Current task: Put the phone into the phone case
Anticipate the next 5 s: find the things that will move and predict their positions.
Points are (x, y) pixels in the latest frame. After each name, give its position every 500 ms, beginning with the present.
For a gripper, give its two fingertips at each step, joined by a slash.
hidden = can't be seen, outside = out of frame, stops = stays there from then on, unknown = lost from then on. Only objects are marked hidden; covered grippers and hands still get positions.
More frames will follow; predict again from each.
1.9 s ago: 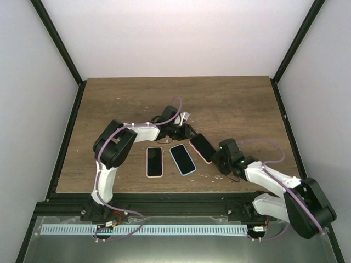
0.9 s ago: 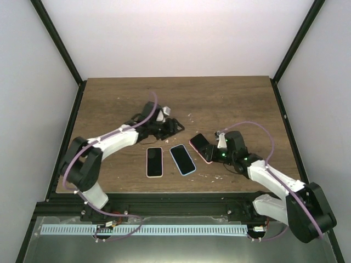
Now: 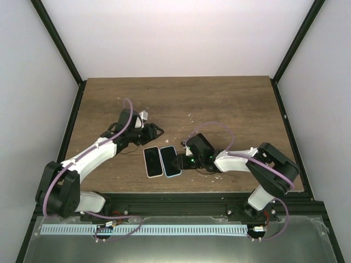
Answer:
phone in pink case: (204, 148) (204, 148) (204, 148) (200, 151) (191, 153) (189, 153) (187, 152) (184, 150) (182, 149) stops
robot's left gripper: (156, 136)/(164, 132) (169, 146)/(176, 142) (176, 148)/(183, 145) (177, 144)/(184, 141) (178, 150)/(185, 147) (180, 151)/(186, 149) (178, 151)/(183, 149) (176, 151)/(180, 149) (175, 150)/(178, 148) (175, 150)/(179, 148) (173, 142)/(178, 139)
robot's right gripper: (172, 164)/(179, 164) (191, 145)/(202, 146) (199, 144)/(212, 145) (197, 151)/(207, 153) (191, 154)/(201, 158) (188, 149)/(197, 154) (187, 146)/(193, 153) (186, 145)/(191, 151) (182, 144)/(186, 149) (183, 149)/(185, 150) (184, 148)/(185, 148)

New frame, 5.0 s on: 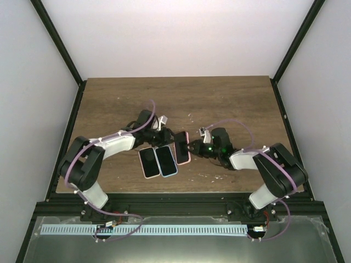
phone in pink case: (182, 148) (182, 139) (181, 141) (180, 142) (179, 144) (178, 146) (177, 146) (177, 147) stops
robot's left gripper: (173, 141)/(178, 139) (165, 128)/(173, 125) (169, 127)/(172, 126) (171, 128)/(172, 128) (172, 130)/(172, 130) (171, 130)/(172, 128) (171, 129)/(171, 129) (172, 130)/(173, 130) stops
robot's right gripper: (184, 147)/(185, 148) (186, 140)/(187, 140) (186, 142)/(186, 142) (184, 143)/(184, 142) (183, 144)/(183, 143) (181, 144)/(181, 144) (181, 145)/(181, 144) (179, 142)/(179, 141) (179, 137)/(180, 136) (179, 135)/(180, 134) (181, 135)/(182, 134)

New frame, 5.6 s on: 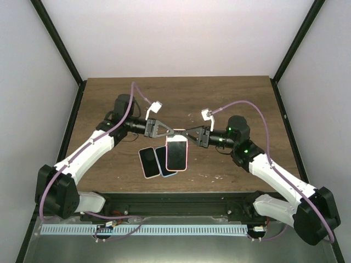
phone in pink case: (177, 150) (179, 145) (178, 143) (180, 133) (180, 130) (180, 133) (185, 148) (186, 155) (187, 157) stops
robot's left gripper: (173, 132)/(174, 132) (174, 128)/(175, 128) (173, 126)/(175, 125) (168, 138)/(170, 137) (168, 141)/(170, 140) (165, 139)/(168, 139) (145, 134)/(159, 137) (139, 135)/(154, 139) (135, 136)/(152, 139) (126, 133)/(144, 133) (112, 120)/(132, 121)
robot's right gripper: (182, 134)/(183, 133) (180, 145)/(183, 142) (181, 143)/(181, 143) (183, 134)/(183, 134) (182, 130)/(182, 130) (181, 134)/(182, 134) (186, 147)/(187, 148) (186, 156)/(188, 156) (185, 152)/(195, 154) (192, 135)/(207, 136) (207, 123)/(222, 124)

